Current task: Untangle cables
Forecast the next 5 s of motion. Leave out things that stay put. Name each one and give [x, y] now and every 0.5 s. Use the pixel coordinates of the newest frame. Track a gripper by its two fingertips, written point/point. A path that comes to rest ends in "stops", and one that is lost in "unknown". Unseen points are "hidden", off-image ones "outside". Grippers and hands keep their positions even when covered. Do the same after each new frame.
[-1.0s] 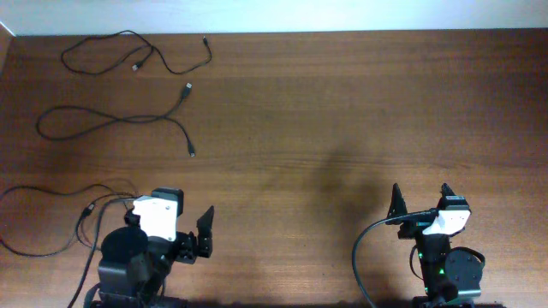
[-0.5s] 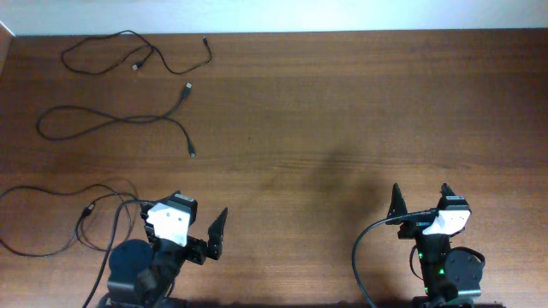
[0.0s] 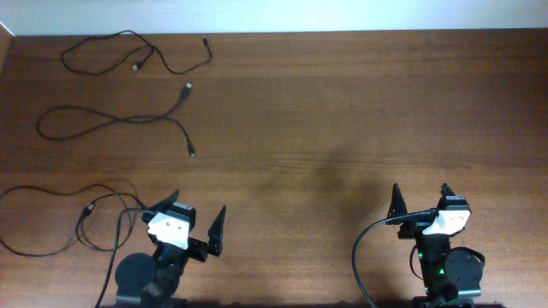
robot's left gripper: [179, 193]/[223, 208] [176, 184]/[223, 200] [170, 174]/[220, 191] [170, 173]/[220, 191] [166, 174]/[215, 187] [166, 186]/[211, 192] [164, 186]/[209, 192] [163, 187]/[208, 191] [162, 186]/[208, 191] [158, 187]/[204, 190] [158, 187]/[204, 190]

